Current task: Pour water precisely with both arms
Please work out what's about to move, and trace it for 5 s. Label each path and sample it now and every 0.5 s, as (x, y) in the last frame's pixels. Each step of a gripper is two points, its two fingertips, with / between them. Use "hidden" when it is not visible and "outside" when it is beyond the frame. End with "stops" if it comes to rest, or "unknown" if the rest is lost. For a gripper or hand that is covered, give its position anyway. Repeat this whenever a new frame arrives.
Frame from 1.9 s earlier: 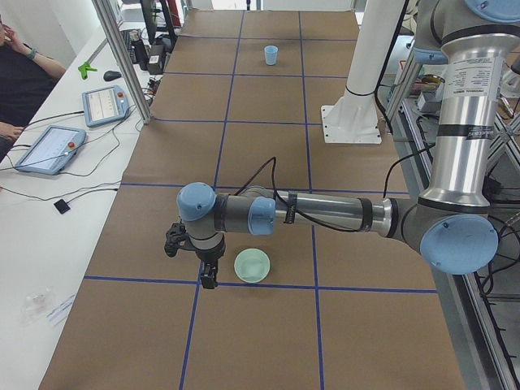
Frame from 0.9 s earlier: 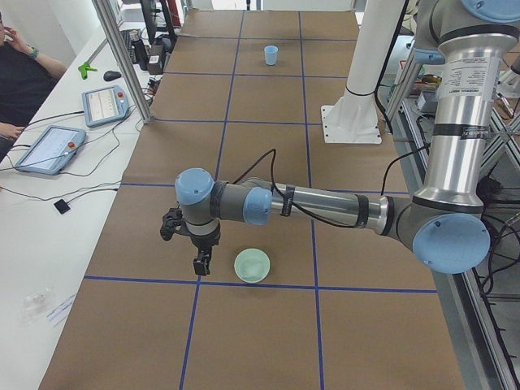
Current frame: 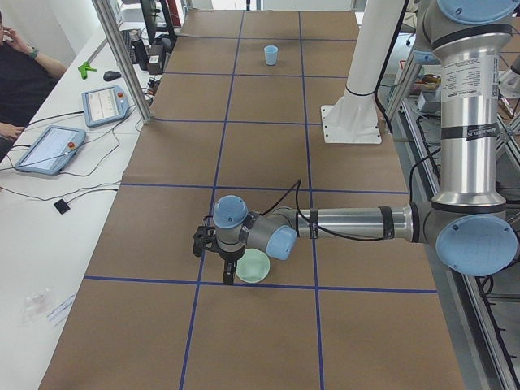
pale green bowl: (252, 265) (252, 265) (252, 265) (252, 265) (250, 257) (247, 246) (238, 204) (229, 155) (236, 132) (243, 112) (242, 115)
robot's left gripper: (230, 280)/(234, 254) (241, 283)/(245, 259) (250, 291)/(253, 267) (255, 293)/(257, 270) (256, 281)/(257, 277) (253, 261)/(253, 260) (240, 222)/(240, 221) (234, 166)/(234, 165) (250, 127)/(249, 127) (252, 120)/(252, 120) (249, 122)/(249, 122)

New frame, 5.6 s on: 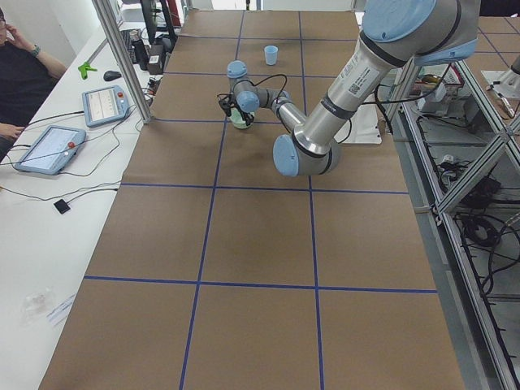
robot's left gripper: (248, 125)/(245, 121) (241, 117)/(232, 104) (237, 111)/(228, 98) (240, 111)/(230, 98) (239, 114)/(229, 101) (239, 118)/(229, 104) (240, 118)/(229, 104) (240, 122)/(230, 109) stops
robot's right gripper: (248, 9)/(247, 2) (246, 7)/(244, 0) (255, 11)/(251, 2) (259, 15)/(257, 7) (265, 15)/(265, 9) (267, 27)/(268, 20) (274, 39)/(275, 31) (280, 49)/(281, 41) (280, 56)/(281, 47) (277, 58)/(278, 49) (274, 59)/(275, 49)

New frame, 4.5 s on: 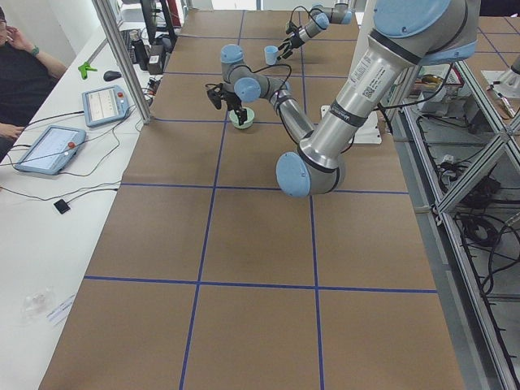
light blue cup: (271, 55) (271, 55) (271, 55) (271, 55) (270, 55) (268, 56) (262, 59) (256, 62) (253, 68) (253, 77) (252, 85)
robot's left gripper: (241, 125)/(231, 111) (240, 125)/(231, 112) (240, 125)/(230, 112) (240, 125)/(230, 112) (240, 126)/(230, 113) (240, 126)/(230, 113) (240, 125)/(230, 112) (236, 131)/(229, 116) (225, 157)/(222, 140) (213, 169)/(213, 151) (208, 174)/(210, 155)
robot's right gripper: (277, 58)/(278, 49) (274, 59)/(275, 49) (273, 60)/(274, 51) (271, 59)/(272, 49) (269, 60)/(270, 50) (266, 60)/(268, 51) (261, 56)/(261, 49) (254, 64)/(251, 57) (249, 74)/(244, 67) (256, 88)/(249, 80) (253, 90)/(245, 82)

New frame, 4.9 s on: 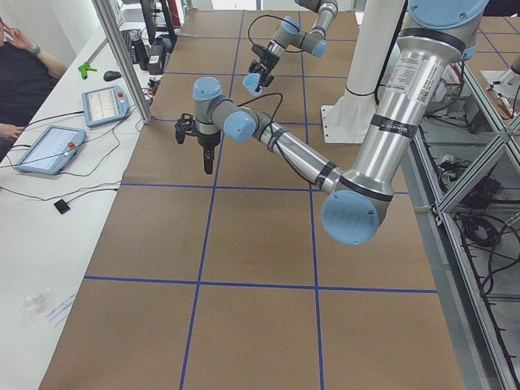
light blue cup: (253, 84) (251, 88) (249, 92) (248, 96) stops
robot's right gripper: (255, 90)/(247, 83) (250, 94)/(242, 87) (252, 99)/(244, 93) (254, 104)/(246, 96) (256, 105)/(248, 98) stops

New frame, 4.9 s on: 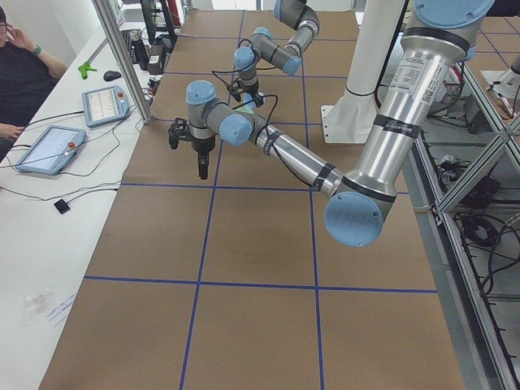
light blue cup: (248, 102) (245, 91) (242, 80) (239, 55) (238, 35) (247, 34) (255, 33) (262, 32) (264, 36) (267, 39) (268, 41)
robot's left gripper: (204, 178)/(205, 159) (204, 179)/(205, 160) (204, 179)/(206, 160) (205, 178)/(206, 160) (205, 177)/(206, 159) (210, 171)/(209, 151) stops
robot's right gripper: (258, 105)/(250, 96) (256, 104)/(248, 96) (245, 86)/(239, 78) (234, 58)/(232, 50) (236, 35)/(238, 28) (245, 27)/(248, 21) (253, 33)/(256, 27) (259, 36)/(261, 29) (262, 39)/(263, 32) (265, 42)/(266, 35) (266, 44)/(267, 37)

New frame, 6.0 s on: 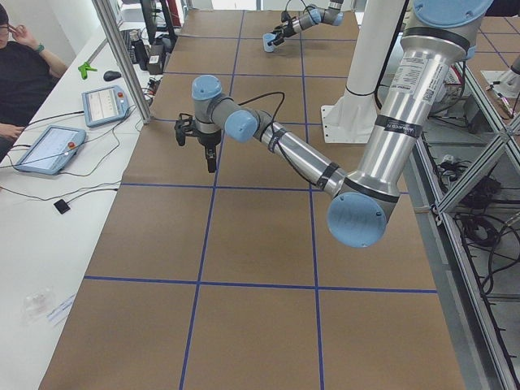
robot's left gripper: (212, 172)/(210, 152) (212, 171)/(211, 152) (212, 172)/(211, 152) (212, 171)/(211, 151) (214, 165)/(213, 146) (227, 142)/(225, 124) (239, 120)/(236, 103) (245, 114)/(242, 99) (244, 124)/(241, 111) (245, 129)/(242, 117) (245, 126)/(244, 124)
robot's right gripper: (268, 44)/(268, 35) (270, 38)/(270, 29) (270, 36)/(270, 28) (270, 36)/(269, 28) (269, 34)/(268, 26) (262, 24)/(260, 16) (251, 13)/(250, 6) (245, 6)/outside stops

